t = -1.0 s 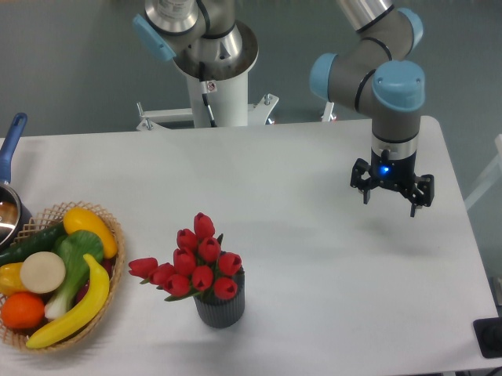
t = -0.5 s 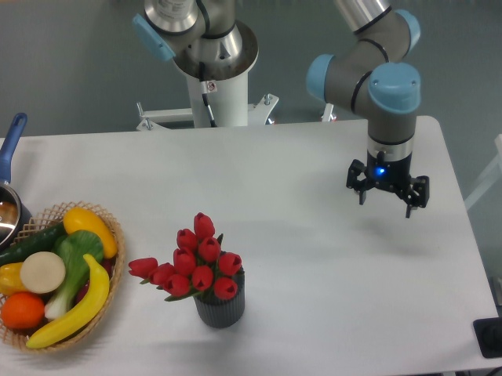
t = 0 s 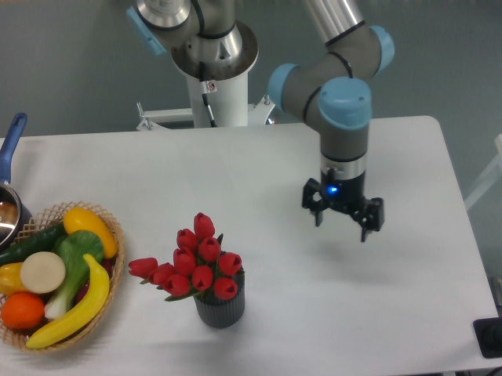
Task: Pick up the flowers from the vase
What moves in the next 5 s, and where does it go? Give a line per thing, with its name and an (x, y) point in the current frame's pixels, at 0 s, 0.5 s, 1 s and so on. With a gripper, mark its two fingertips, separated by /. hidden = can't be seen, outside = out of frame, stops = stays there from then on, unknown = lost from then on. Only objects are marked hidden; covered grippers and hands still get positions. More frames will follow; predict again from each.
red tulip bouquet: (198, 266) (198, 266) (197, 267) (197, 268) (198, 267) (200, 266) (216, 252) (235, 230) (269, 197) (335, 185) (376, 202)
gripper: (362, 236)/(321, 222) (300, 257)/(257, 234) (246, 261)/(208, 231) (221, 277)/(185, 243) (200, 267)/(200, 267) (209, 267)/(209, 267) (217, 259)/(217, 259) (232, 235)/(232, 235) (255, 209)/(255, 209) (340, 210)/(340, 210) (383, 210)/(383, 210)

